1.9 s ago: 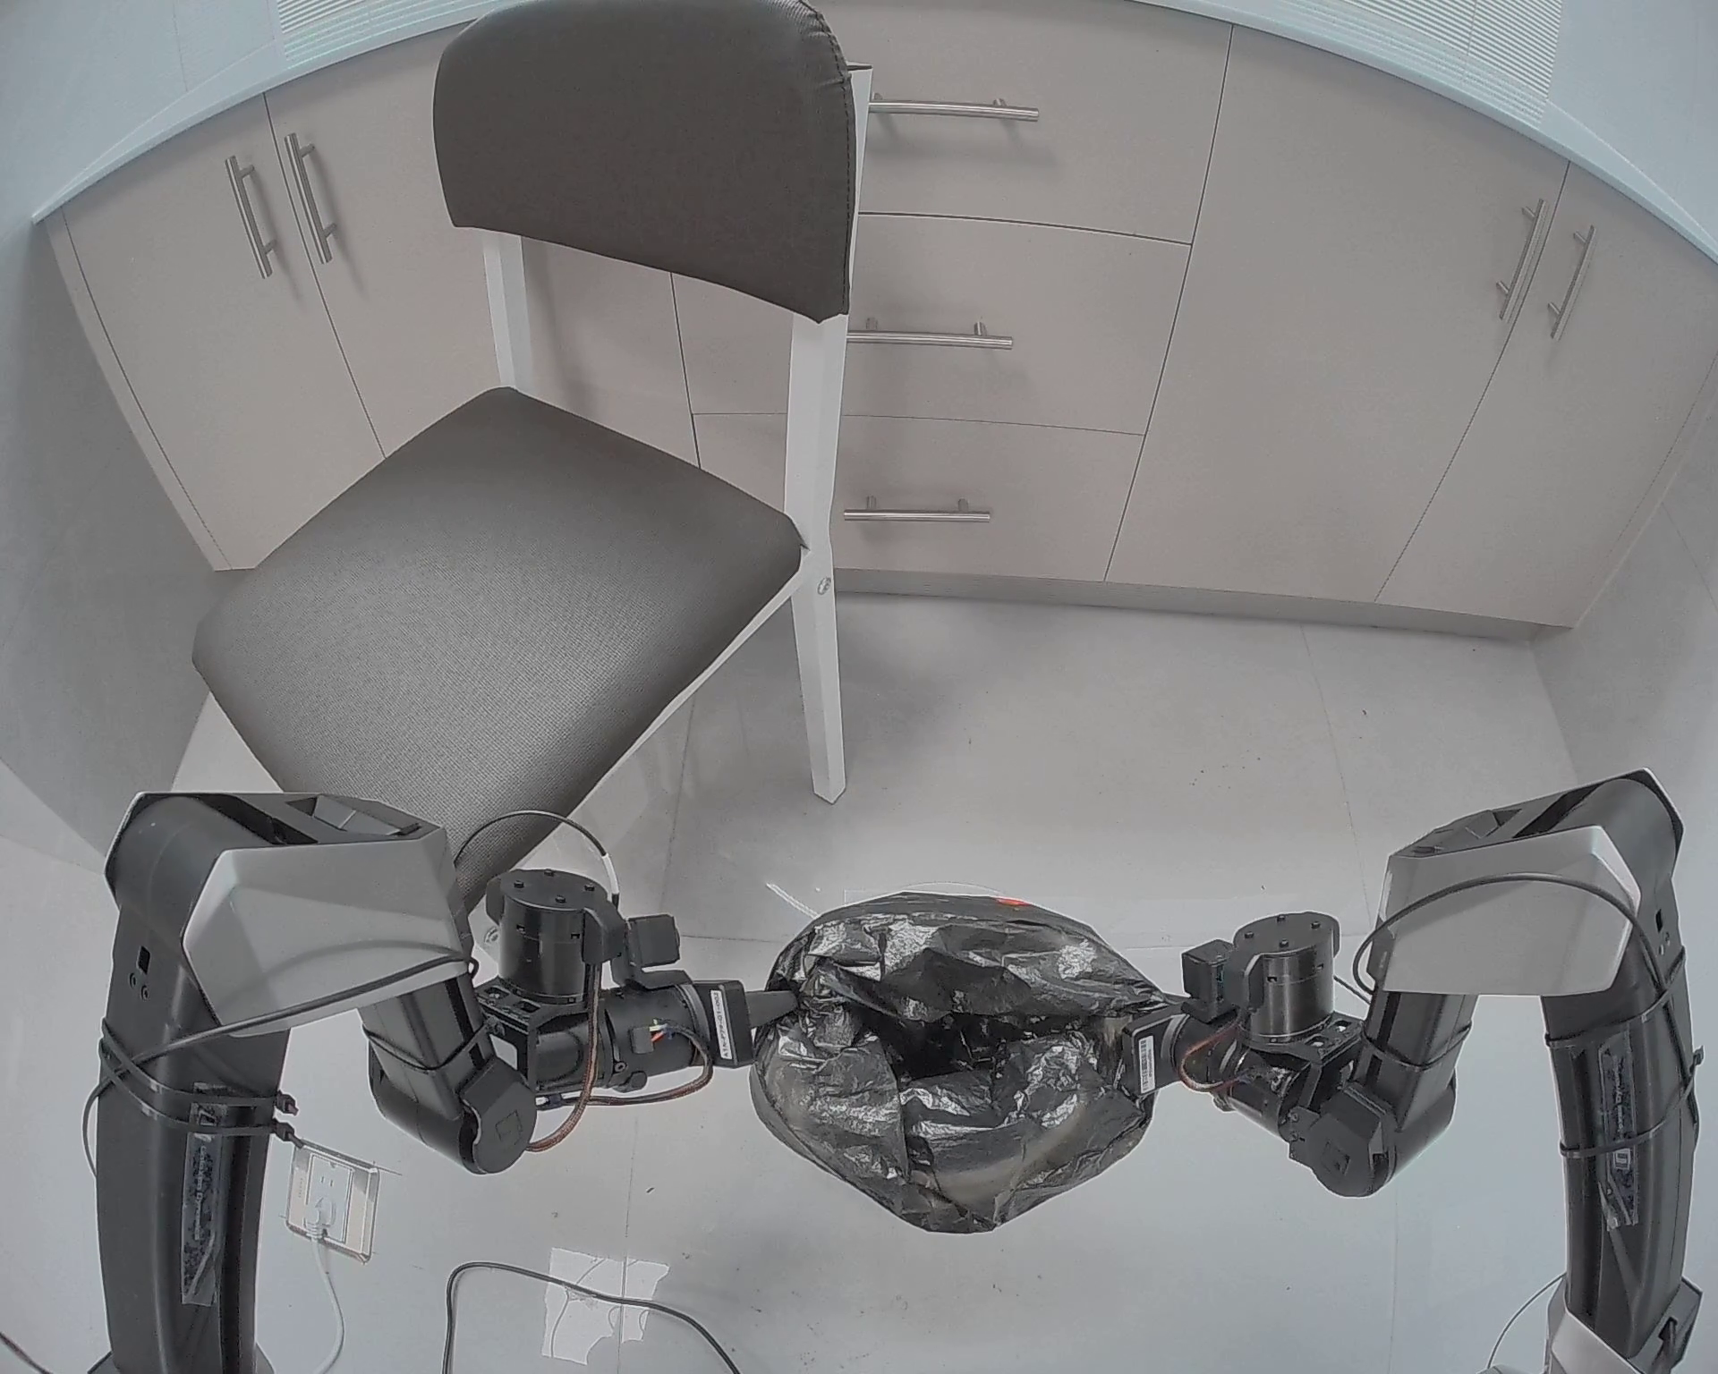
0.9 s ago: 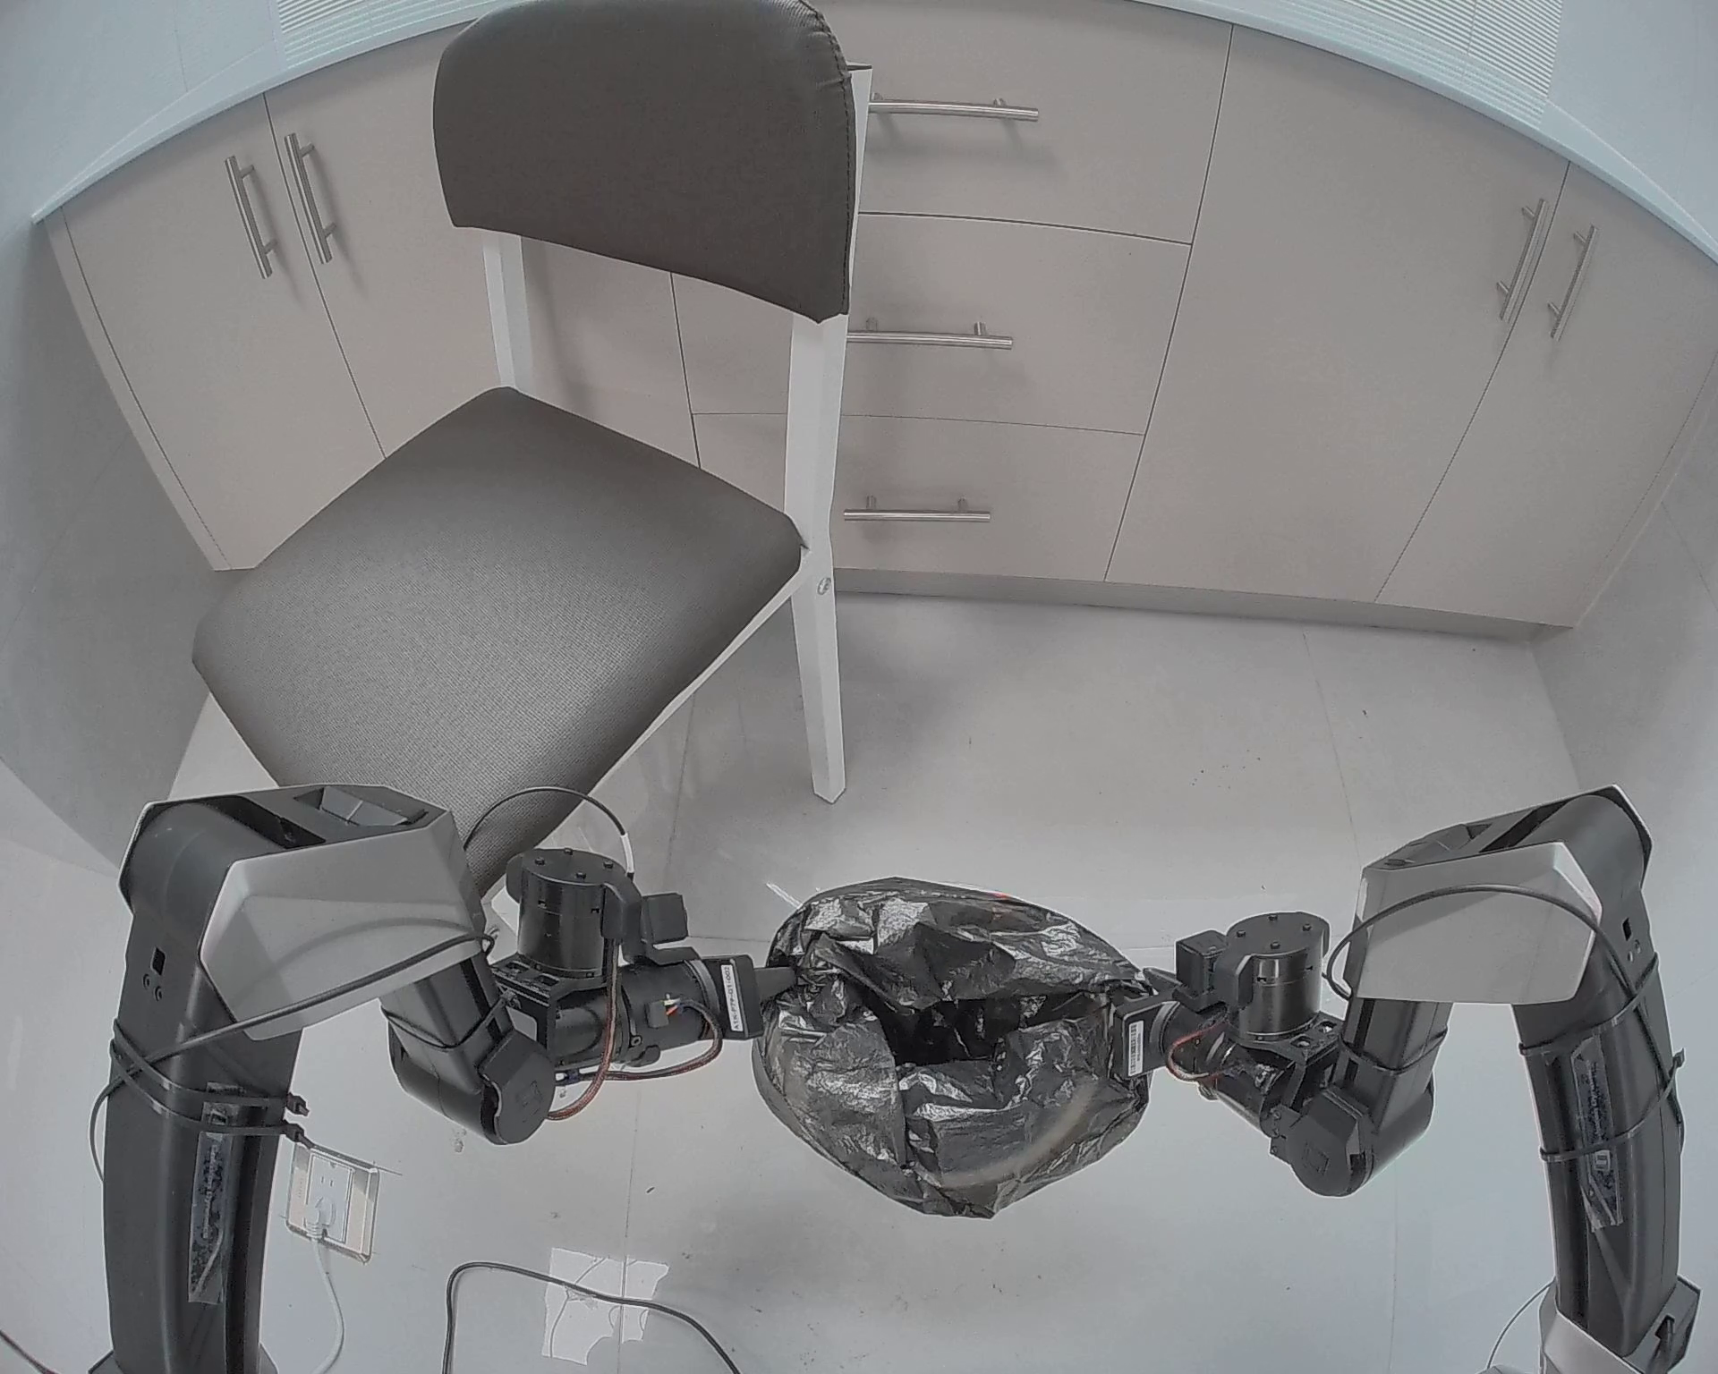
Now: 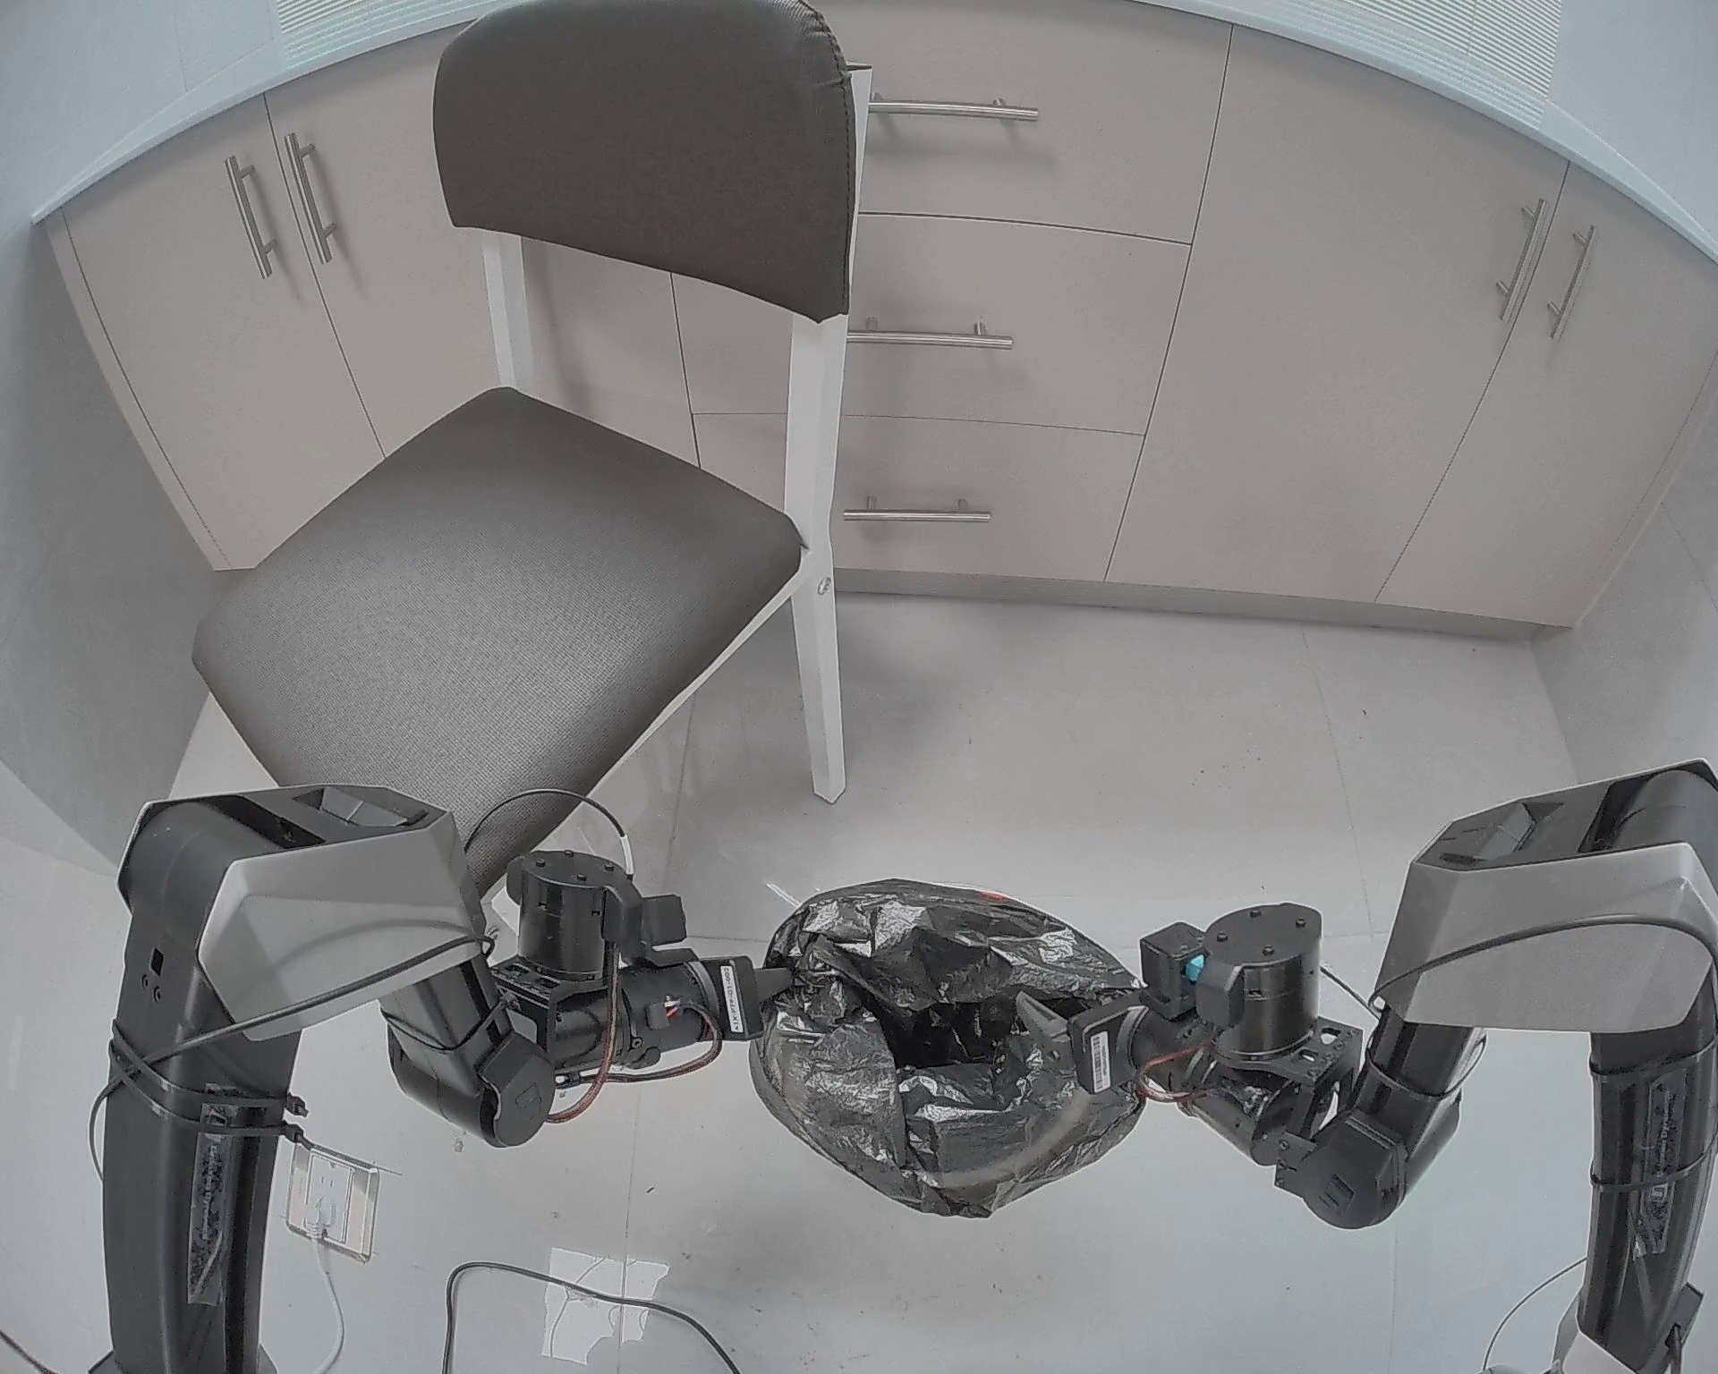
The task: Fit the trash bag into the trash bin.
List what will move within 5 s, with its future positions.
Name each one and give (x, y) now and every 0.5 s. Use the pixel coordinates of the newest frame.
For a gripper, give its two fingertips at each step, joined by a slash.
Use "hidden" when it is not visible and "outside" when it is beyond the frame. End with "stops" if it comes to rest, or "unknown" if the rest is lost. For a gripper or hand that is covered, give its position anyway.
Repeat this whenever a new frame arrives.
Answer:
robot's left gripper: (785, 974)/(789, 973) (784, 973)/(788, 973) (785, 974)/(789, 974) (785, 974)/(789, 974) (785, 974)/(789, 974) (782, 969)/(786, 969) (781, 968)/(786, 968) (768, 980)/(789, 978) (717, 966)/(817, 956) stops
robot's right gripper: (1032, 995)/(1154, 945) (977, 920)/(1098, 861) (954, 910)/(1071, 848) (947, 945)/(1062, 880) (963, 885)/(1076, 831) (949, 868)/(1061, 820) (947, 861)/(1058, 817) (952, 868)/(1063, 824) (949, 849)/(1064, 806) (959, 862)/(1069, 821) (971, 887)/(1077, 834)

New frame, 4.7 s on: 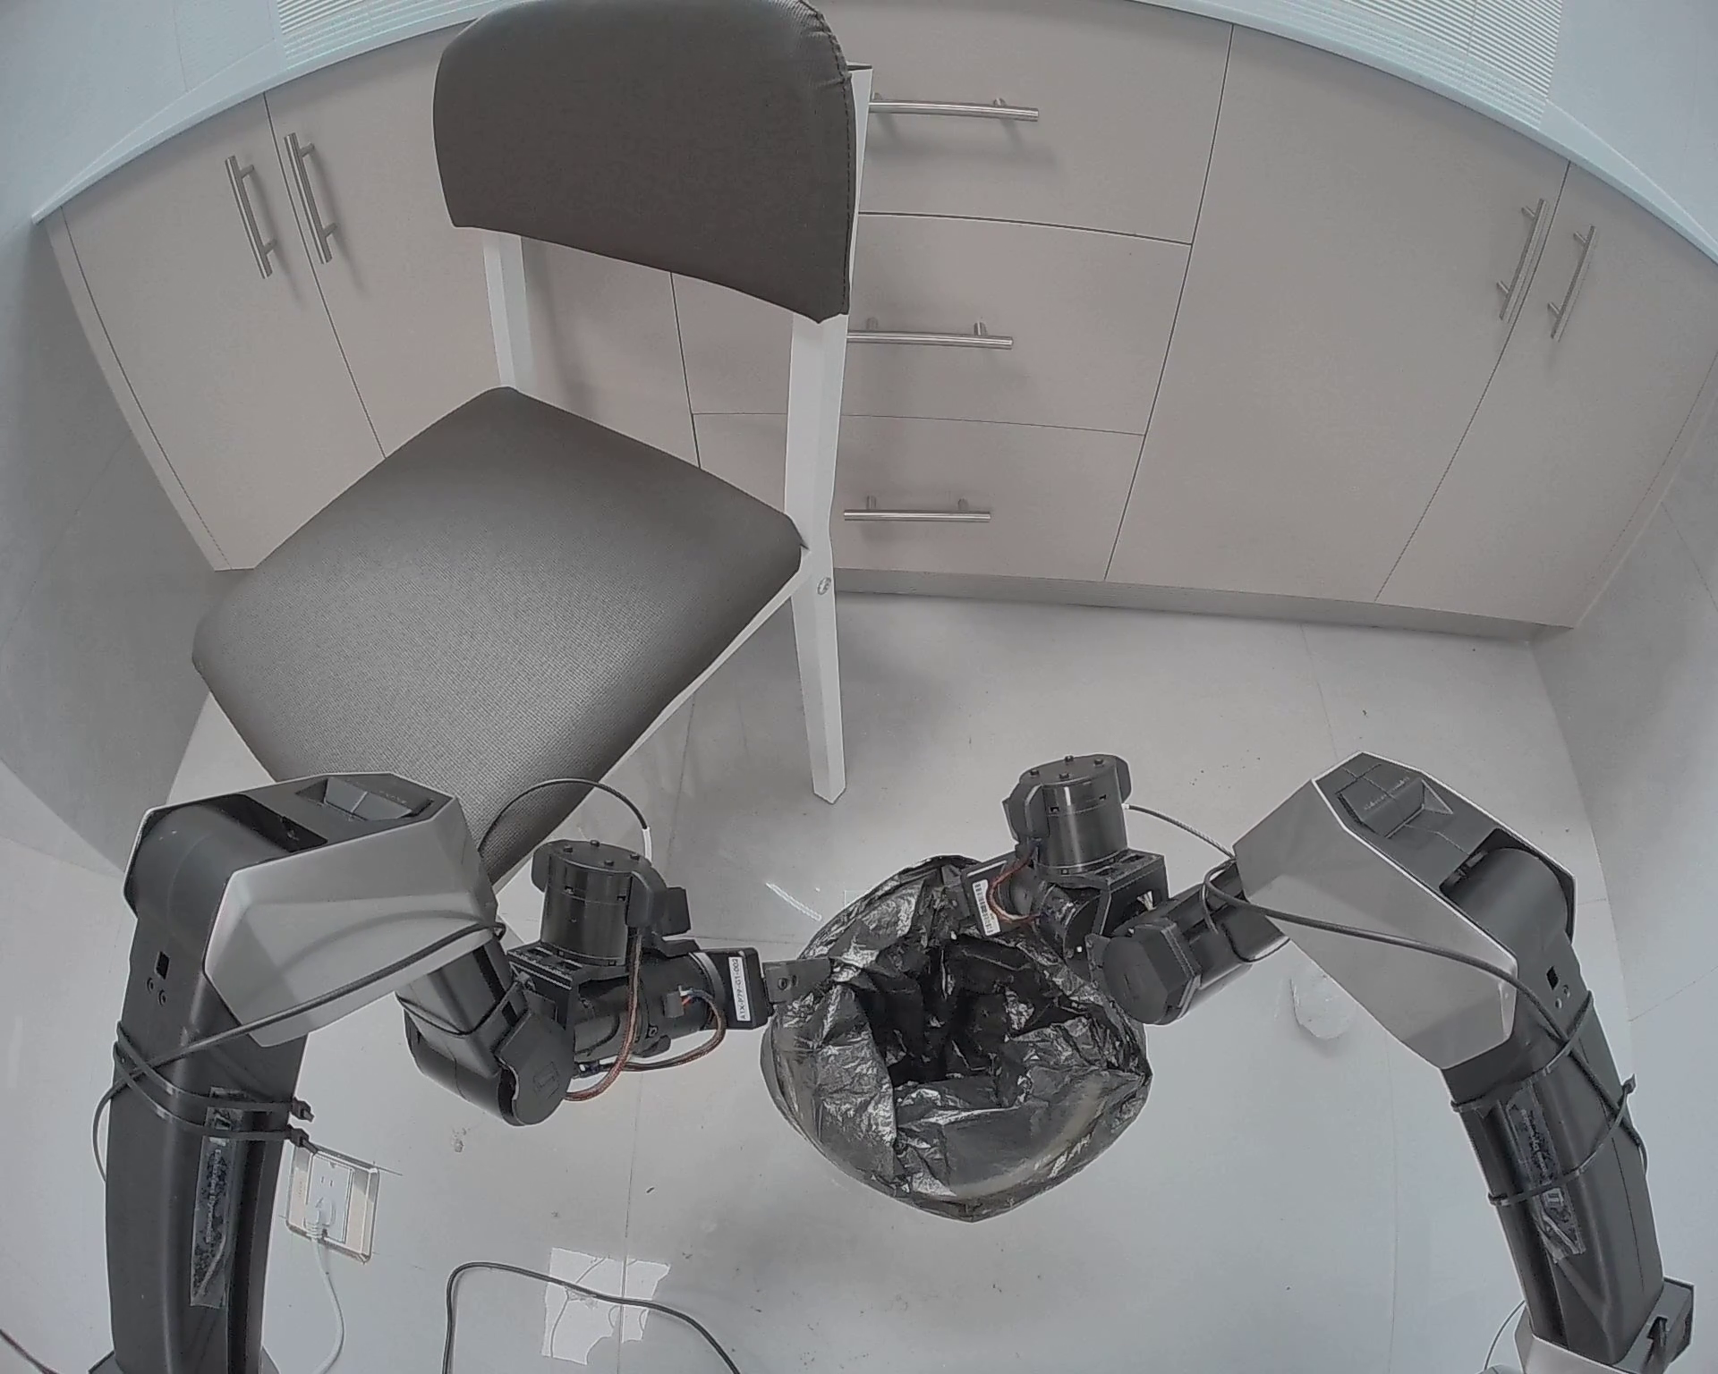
black trash bag: (956, 1039) (956, 1063) (952, 1072) (948, 1082) (945, 1090) (945, 1090) (945, 1090) (945, 1090) (945, 1090) (961, 1079) (999, 1047)
round trash bin: (956, 1047) (956, 1065) (952, 1074) (948, 1083) (945, 1090) (945, 1090) (945, 1090) (945, 1090) (945, 1090) (961, 1079) (999, 1049)
robot's right gripper: (958, 870)/(1068, 829) (981, 906)/(1081, 839) (1020, 890)/(1121, 827) (1024, 921)/(1123, 858) (1046, 940)/(1141, 880) (1054, 922)/(1152, 865) (981, 977)/(1082, 908) (990, 1001)/(1086, 936) (1008, 1014)/(1103, 949) (1058, 997)/(1153, 927) (1104, 984)/(1197, 913)

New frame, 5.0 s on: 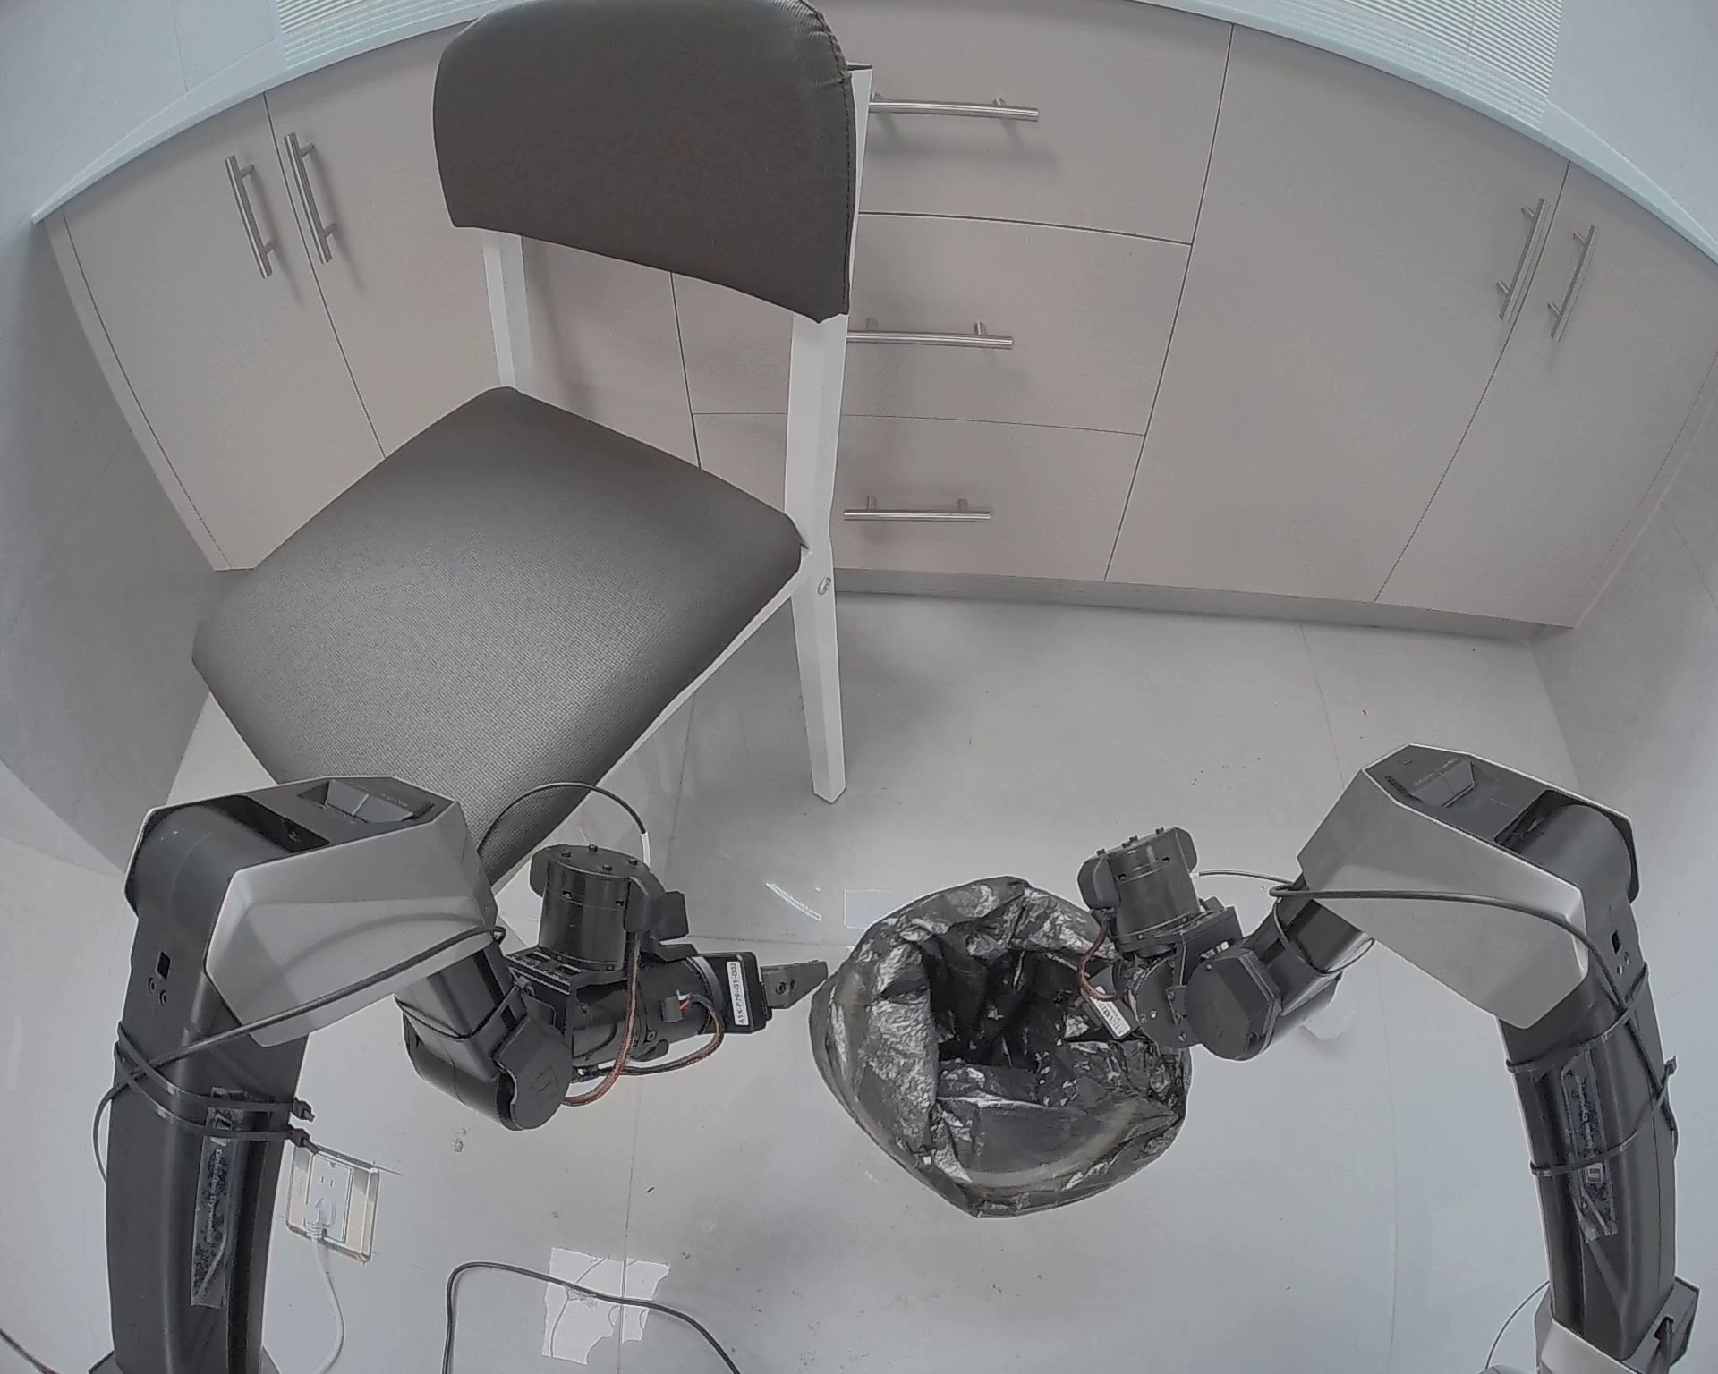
black trash bag: (999, 1047) (1052, 1014) stops
round trash bin: (999, 1049) (1050, 1017) stops
robot's right gripper: (1104, 984)/(1197, 913) (1148, 945)/(1243, 879) (1145, 936)/(1240, 871) (1085, 955)/(1188, 879) (1046, 1051)/(1152, 969) (1072, 1128)/(1171, 1048) (1062, 1084)/(1160, 1015) (1054, 1075)/(1147, 1008) (999, 1028)/(1101, 952) (970, 1029)/(1072, 953) (970, 1030)/(1068, 960)

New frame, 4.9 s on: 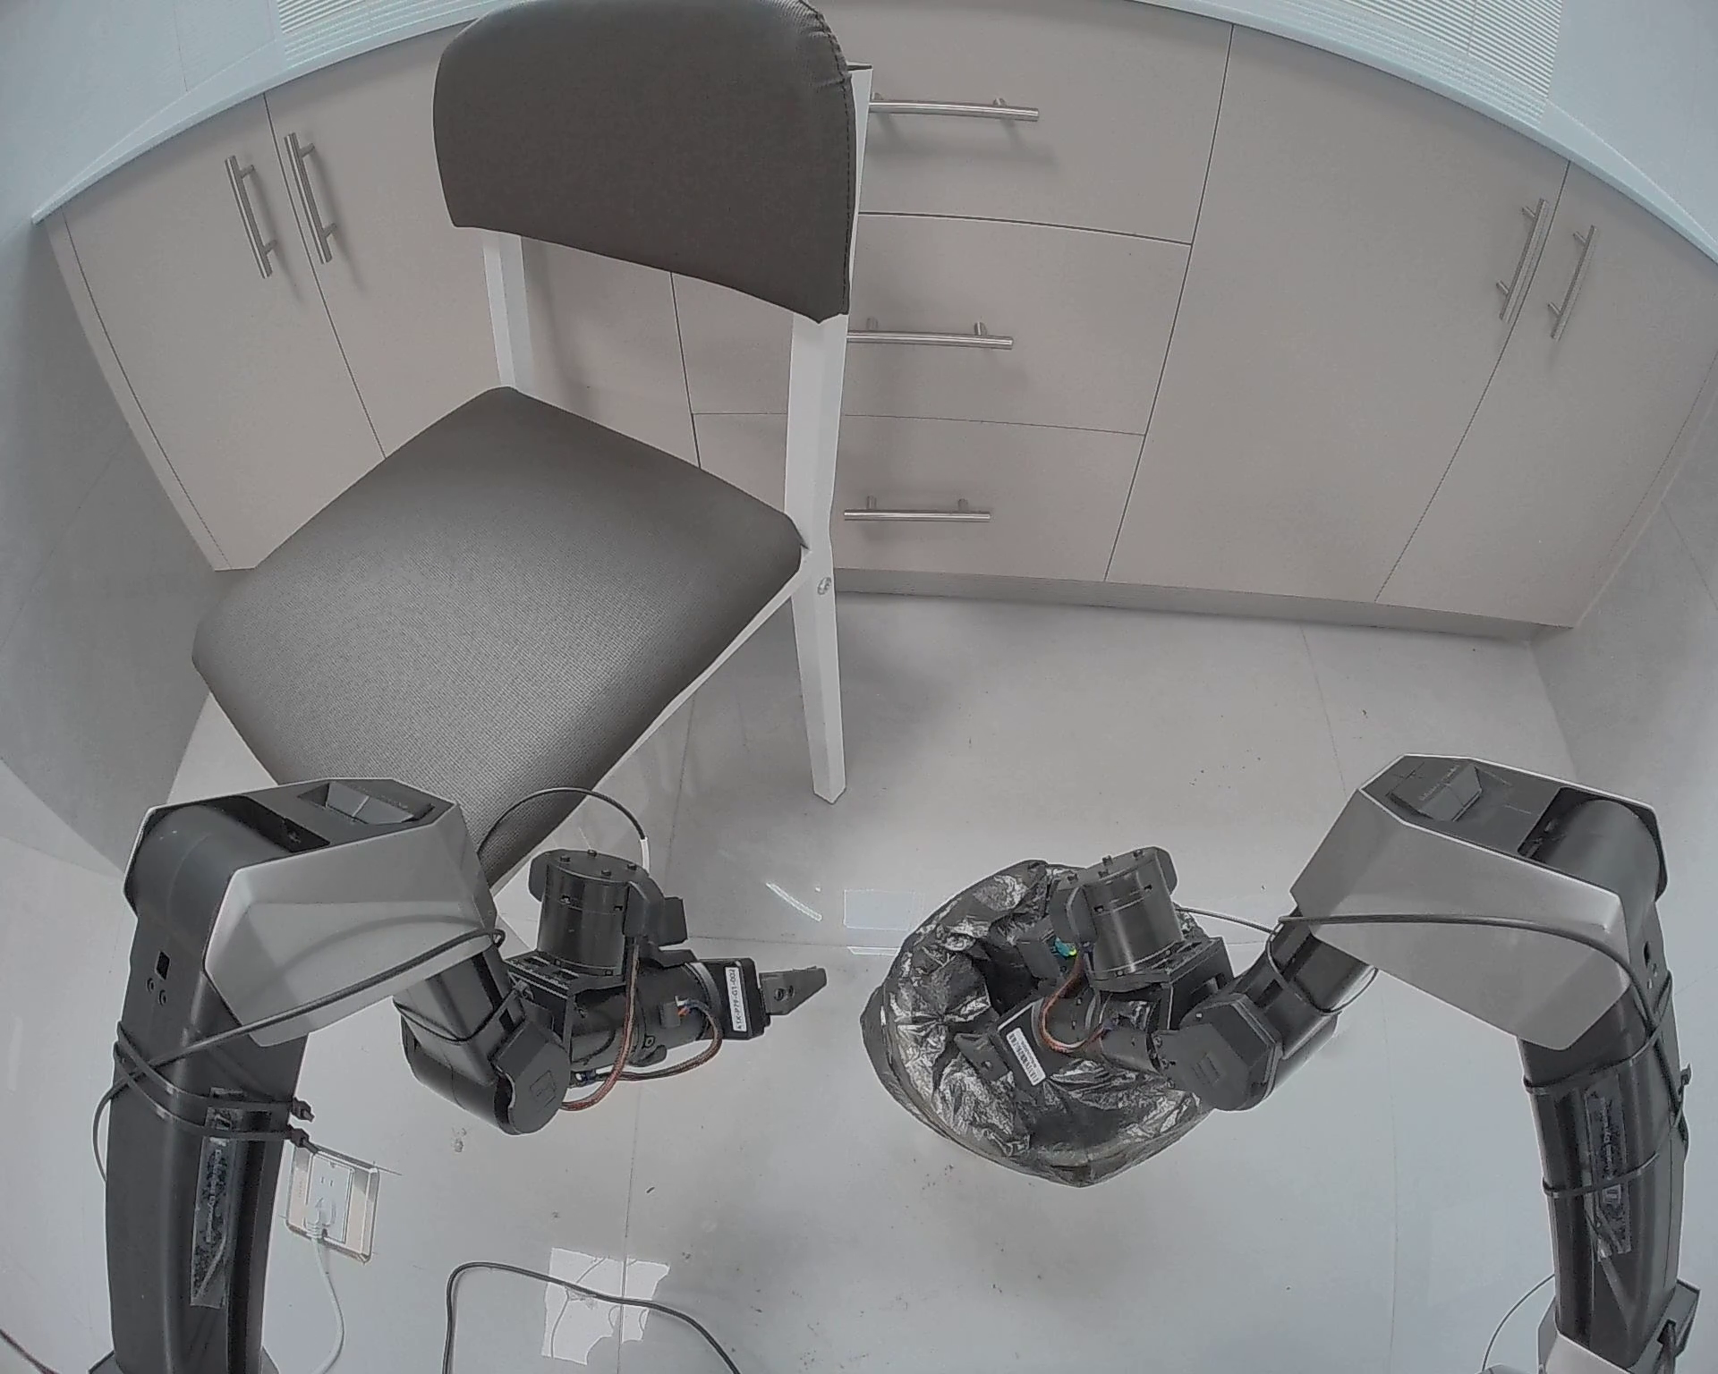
robot's left gripper: (716, 977)/(819, 975) (716, 977)/(819, 975) (714, 991)/(819, 990) (654, 957)/(778, 963) (339, 881)/(473, 888) (89, 1040)/(200, 1062) (63, 1150)/(184, 1201) (95, 1163)/(221, 1229) (92, 1160)/(217, 1229) (73, 1150)/(197, 1216) (72, 1150)/(196, 1216)
robot's right gripper: (969, 1034)/(1068, 962) (973, 1032)/(1070, 966) (999, 1001)/(1115, 940) (1133, 911)/(1267, 862) (1272, 762)/(1392, 748) (1276, 620)/(1390, 622) (1176, 521)/(1288, 528) (1130, 610)/(1231, 613) (1206, 996)/(1291, 984) (1220, 1007)/(1305, 997) (1216, 998)/(1302, 984)

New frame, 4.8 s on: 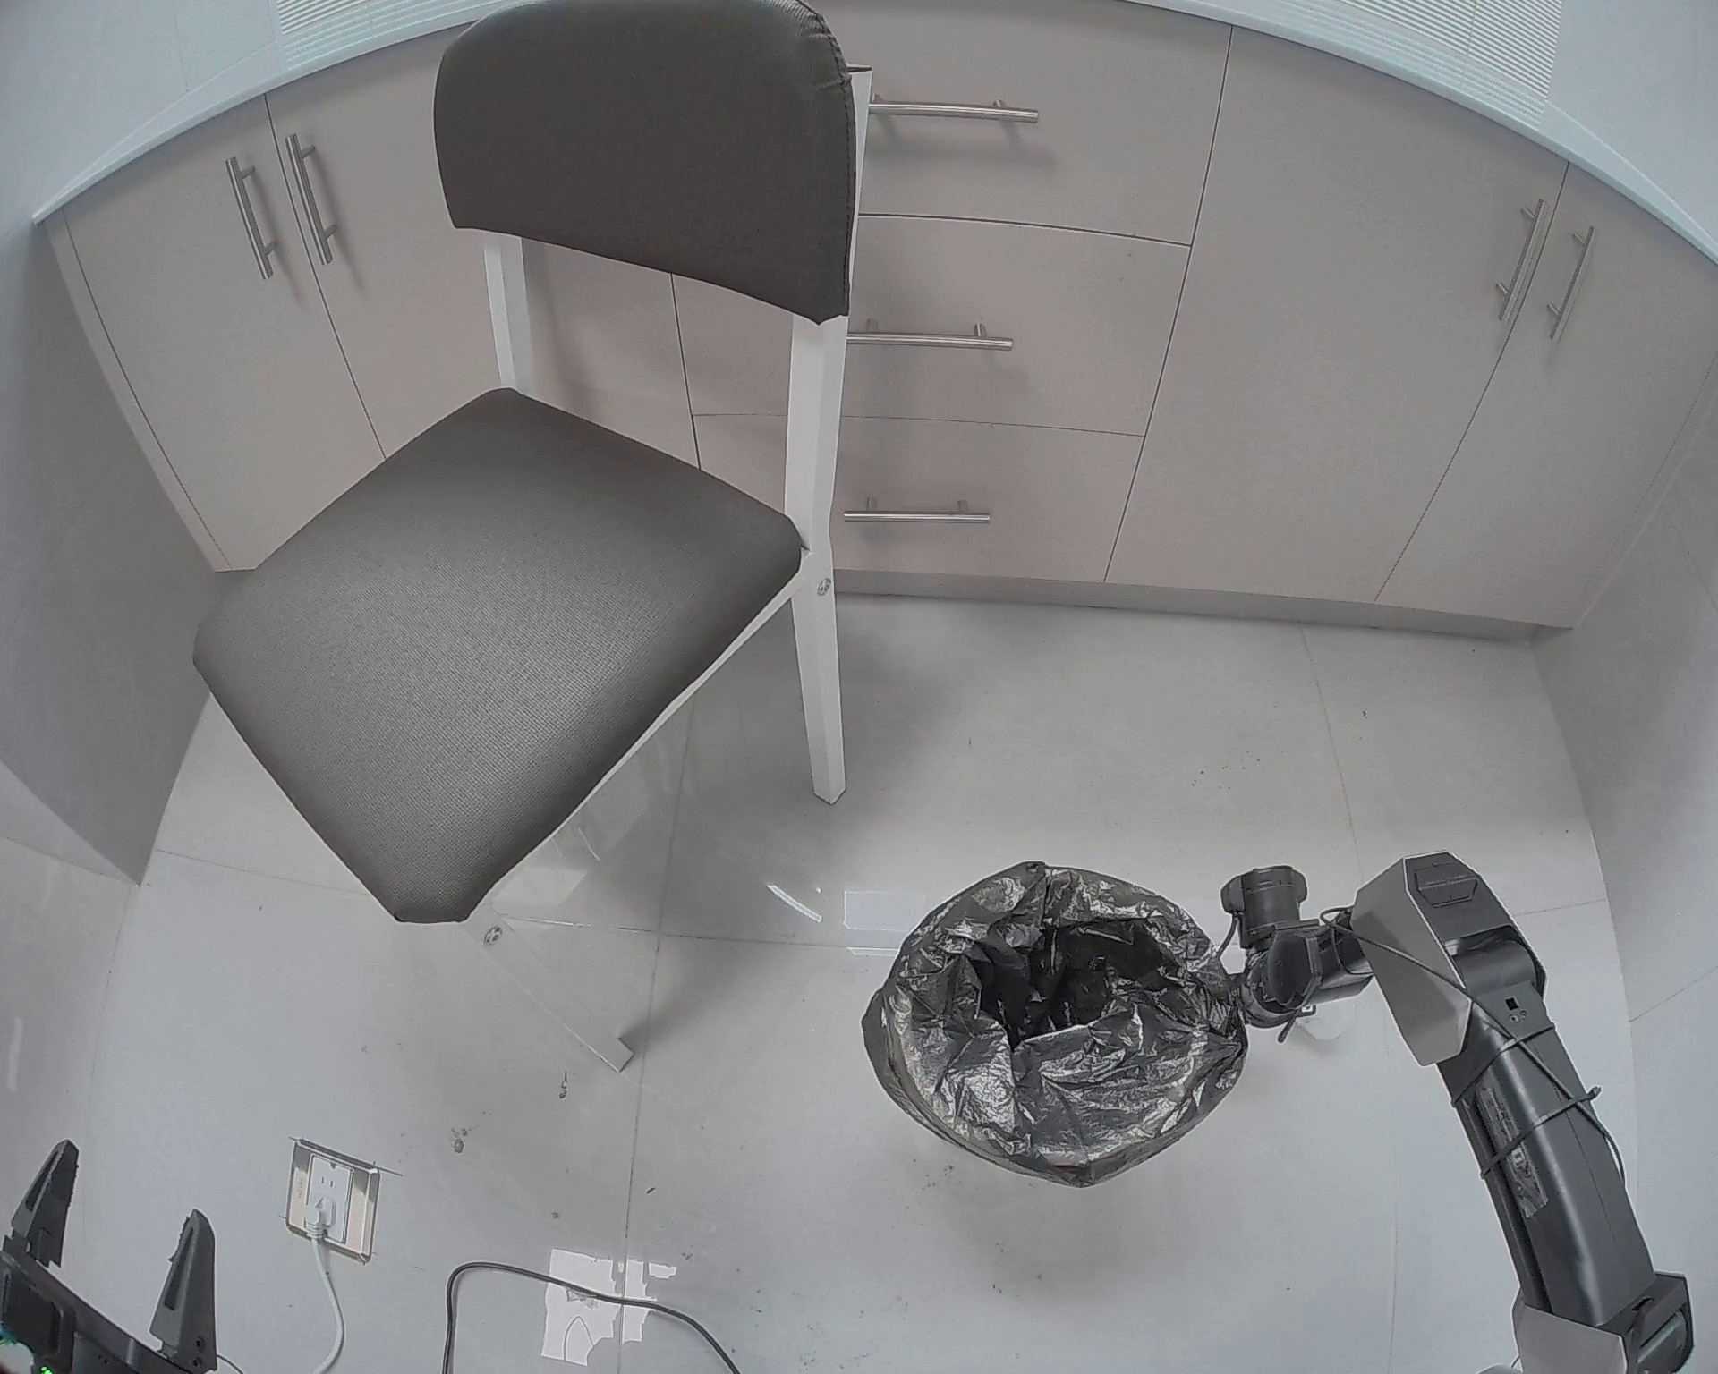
white crumpled paper ball: (1321, 998) (1321, 998) (1321, 998) (1321, 998) (1321, 998) (1321, 998) (1321, 998) (1316, 1005) (1317, 929) (1273, 885) (1217, 854)
robot's right gripper: (1214, 1007)/(1300, 995) (1219, 970)/(1306, 955) (1252, 989)/(1334, 965) (1275, 1000)/(1355, 974) (1285, 1002)/(1365, 977) (1284, 1002)/(1363, 977) (1310, 993)/(1336, 985) (1311, 995)/(1325, 991) (1319, 932)/(1334, 927) (1318, 793)/(1334, 785) (1200, 785)/(1219, 770)

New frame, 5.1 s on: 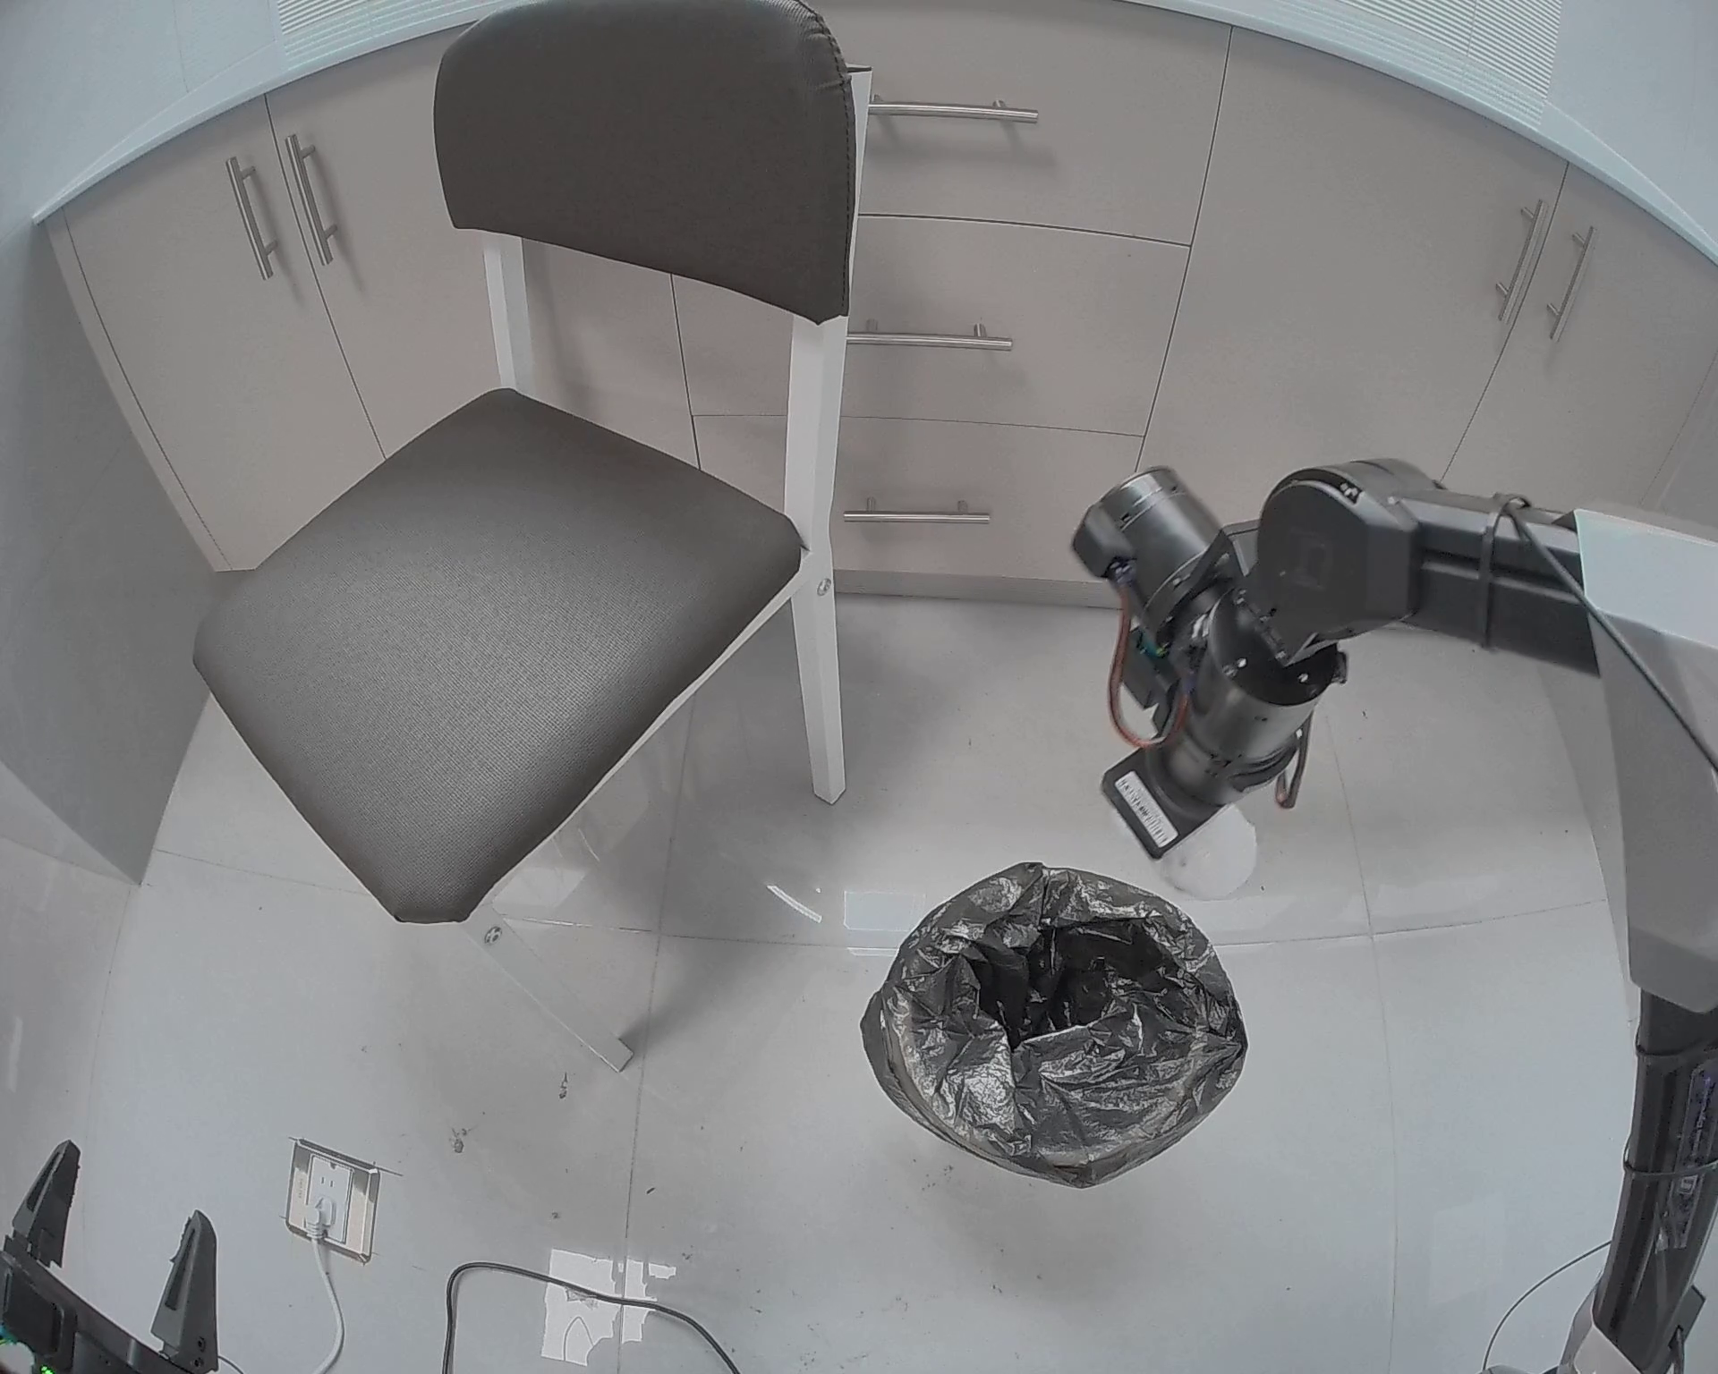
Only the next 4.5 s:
white crumpled paper ball: (1205, 848) (1050, 996) hidden hidden hidden hidden hidden hidden hidden hidden
robot's right gripper: (1170, 816)/(1190, 802) (1024, 961)/(1044, 949) (1032, 965)/(1051, 954) (1002, 987)/(1094, 937) (985, 996)/(1100, 934) (977, 996)/(1091, 935) (985, 960)/(1098, 890) (1146, 783)/(1261, 722) (1498, 588)/(1598, 573) outside

